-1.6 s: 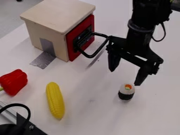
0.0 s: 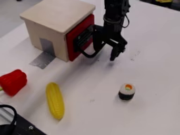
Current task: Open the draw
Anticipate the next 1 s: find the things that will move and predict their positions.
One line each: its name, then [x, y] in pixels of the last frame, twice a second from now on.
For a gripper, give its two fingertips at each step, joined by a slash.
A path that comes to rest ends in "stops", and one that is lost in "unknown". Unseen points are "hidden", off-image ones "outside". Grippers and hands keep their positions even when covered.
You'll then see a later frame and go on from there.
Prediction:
red-fronted wooden drawer: [82, 38] [83, 38] [87, 40]
black robot gripper: [96, 53]/[112, 60] [96, 55]/[105, 61] [106, 57]/[111, 59]

